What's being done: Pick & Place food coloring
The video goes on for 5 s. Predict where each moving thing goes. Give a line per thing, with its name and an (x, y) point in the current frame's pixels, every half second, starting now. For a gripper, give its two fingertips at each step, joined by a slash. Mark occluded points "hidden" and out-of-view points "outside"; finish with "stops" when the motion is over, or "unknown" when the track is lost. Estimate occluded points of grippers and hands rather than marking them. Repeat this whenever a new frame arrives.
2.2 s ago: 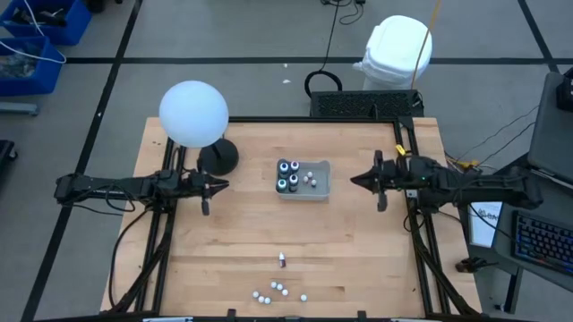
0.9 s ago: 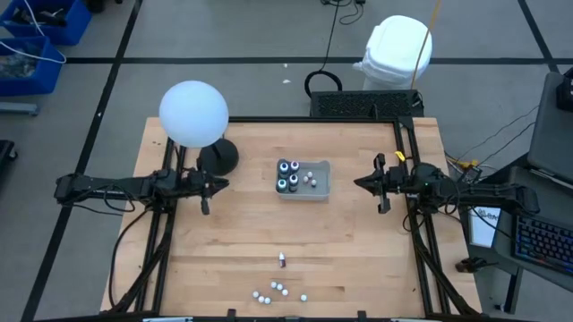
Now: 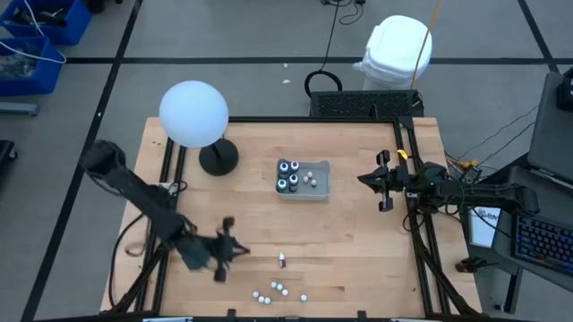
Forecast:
robot's left gripper: (252, 253)/(252, 254) (263, 290)/(262, 295) (264, 293)/(258, 308) (261, 292)/(255, 308) (260, 287)/(255, 303) (260, 286)/(255, 301) (260, 286)/(255, 301) (258, 290)/(256, 298) (262, 295)/(260, 301) (254, 281)/(253, 287) (252, 259)/(251, 266)

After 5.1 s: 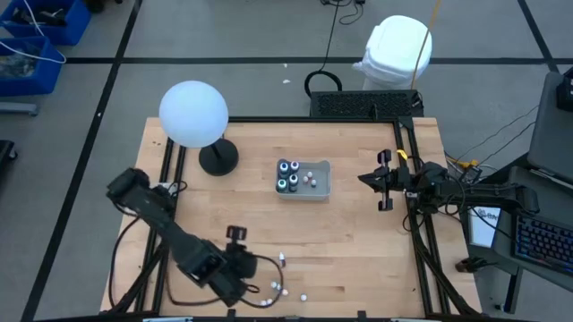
robot's left gripper: (250, 254)/(249, 260) (235, 228)/(235, 234) (236, 229)/(237, 235) (258, 227)/(258, 233) (305, 211)/(304, 217) (317, 179)/(317, 185) (315, 169)/(315, 174) (313, 171)/(314, 176) (311, 172)/(311, 177) (312, 172)/(312, 177) (315, 167)/(316, 177)

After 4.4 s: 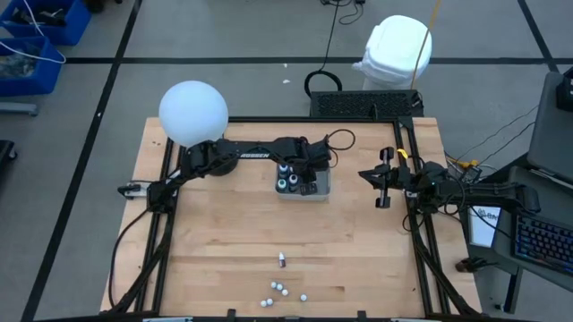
robot's left gripper: (311, 172)/(312, 177) (313, 169)/(314, 179) (298, 152)/(299, 164) (241, 179)/(241, 179) (241, 214)/(241, 214) (236, 203)/(236, 204) (236, 205)/(236, 205) (236, 204)/(236, 205) (235, 195)/(235, 196) stops
robot's right gripper: (358, 174)/(358, 174) (358, 174)/(358, 174) (357, 174)/(357, 174) (358, 174)/(358, 174) (357, 174)/(357, 174) (357, 174)/(357, 174) (354, 176)/(354, 176) (353, 177)/(353, 177) (352, 177)/(352, 177) (348, 191)/(348, 191) (317, 225)/(317, 225)

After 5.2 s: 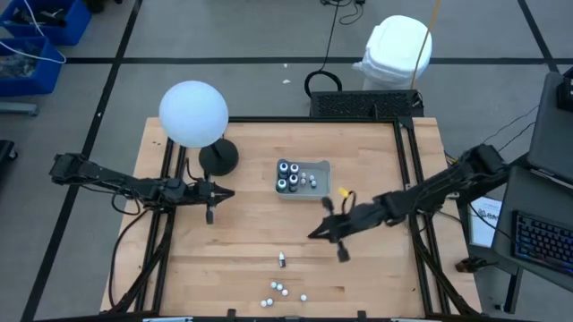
robot's right gripper: (307, 237)/(307, 237) (298, 269)/(298, 269) (294, 287)/(294, 287) (295, 304)/(295, 304) (297, 304)/(296, 303) (301, 308)/(296, 296) (304, 306)/(299, 295) (304, 306)/(299, 295) (304, 306)/(299, 295) (304, 307)/(299, 297) (301, 302)/(300, 298)

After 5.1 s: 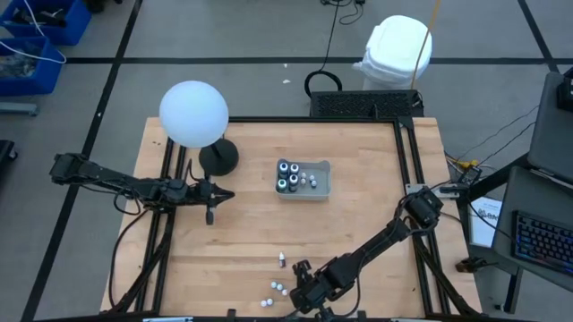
robot's right gripper: (302, 301)/(300, 297) (305, 283)/(303, 279) (306, 269)/(305, 265) (312, 252)/(311, 248) (319, 249)/(318, 245) (313, 234)/(313, 230) (313, 192)/(313, 188) (316, 169)/(316, 166) stops

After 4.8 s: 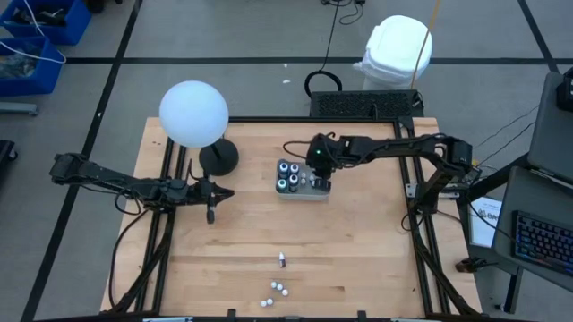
robot's right gripper: (311, 170)/(312, 167) (314, 173)/(315, 170) (315, 174)/(315, 170) (316, 175)/(316, 171) (313, 174)/(314, 169) (313, 171)/(314, 166) (321, 165)/(321, 162) (339, 171)/(339, 171) (346, 196)/(346, 196) (354, 198)/(354, 198) (357, 198)/(357, 198)

